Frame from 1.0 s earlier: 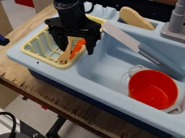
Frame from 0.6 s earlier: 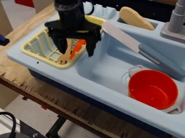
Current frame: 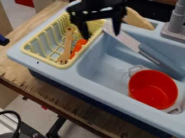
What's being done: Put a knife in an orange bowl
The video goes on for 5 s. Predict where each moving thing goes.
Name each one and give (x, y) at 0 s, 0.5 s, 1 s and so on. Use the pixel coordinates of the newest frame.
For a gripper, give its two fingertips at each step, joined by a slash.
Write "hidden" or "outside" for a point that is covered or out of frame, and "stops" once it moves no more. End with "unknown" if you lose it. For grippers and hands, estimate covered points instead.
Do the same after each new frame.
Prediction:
toy knife with blue handle: (144, 50) (144, 50) (144, 50) (144, 52) (146, 53) (147, 50) (148, 44) (140, 42) (136, 51) (134, 62) (133, 57)
orange pot with grey handles: (153, 90) (153, 90) (153, 90) (153, 90) (149, 89) (143, 88) (143, 87) (143, 87) (143, 88) (145, 88) (142, 84)
black robot gripper: (86, 39)/(117, 36) (116, 50)/(143, 40) (136, 63)/(163, 52) (137, 64)/(162, 55) (141, 65)/(159, 58) (143, 60)/(157, 53) (144, 54)/(159, 45) (136, 53)/(152, 44) (131, 61)/(147, 54) (129, 69)/(144, 64) (125, 76)/(152, 67)

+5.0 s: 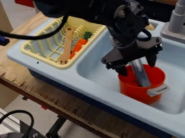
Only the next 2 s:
black robot gripper: (125, 76)/(152, 67) (124, 75)/(153, 66) (117, 70)/(146, 62) (108, 64)/(137, 56) (99, 58)/(129, 50)

